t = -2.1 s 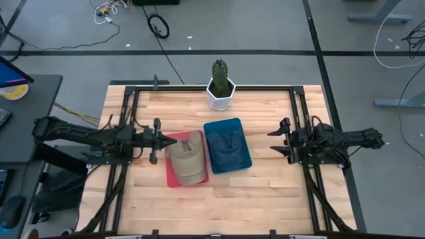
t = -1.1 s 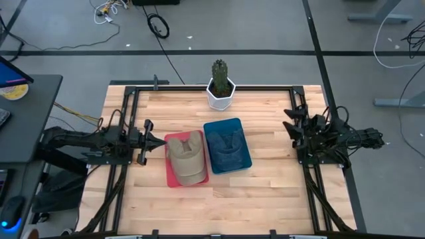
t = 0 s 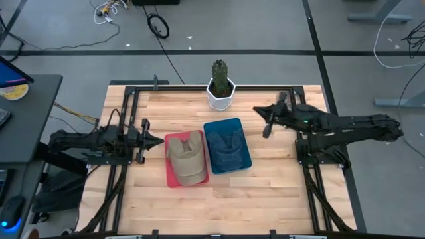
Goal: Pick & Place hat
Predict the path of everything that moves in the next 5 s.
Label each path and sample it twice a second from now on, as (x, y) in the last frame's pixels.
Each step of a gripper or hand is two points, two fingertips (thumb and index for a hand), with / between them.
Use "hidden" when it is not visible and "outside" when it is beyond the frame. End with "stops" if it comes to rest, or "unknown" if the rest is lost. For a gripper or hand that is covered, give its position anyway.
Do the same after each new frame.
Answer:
robot's right gripper: (254, 107)/(254, 107) (240, 125)/(240, 125) (232, 138)/(232, 138) (233, 136)/(233, 136) (235, 129)/(235, 128) (231, 130)/(231, 128) (232, 143)/(232, 141) (245, 135)/(245, 133) (251, 136)/(250, 135) (269, 129)/(269, 128) (285, 128)/(285, 126)

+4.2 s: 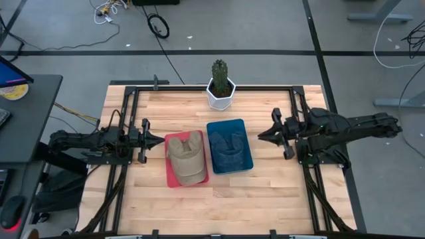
human hand on the right: outside outside outside outside outside outside outside outside (242, 14)/(238, 19) (316, 18)/(311, 23) outside
robot's right gripper: (258, 138)/(257, 136) (280, 128)/(279, 126) (284, 129)/(284, 127) (275, 133)/(274, 132) (264, 143)/(264, 141) stops

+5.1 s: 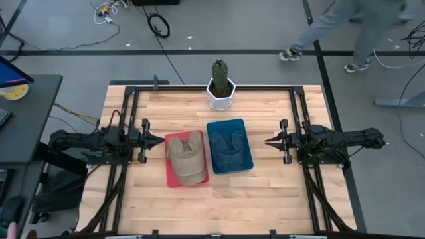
human hand on the left: (13, 224)/(0, 224) (22, 214)/(0, 211) (21, 214)/(2, 208) (20, 213)/(3, 206) (19, 212)/(5, 203) (21, 213)/(7, 203) stops

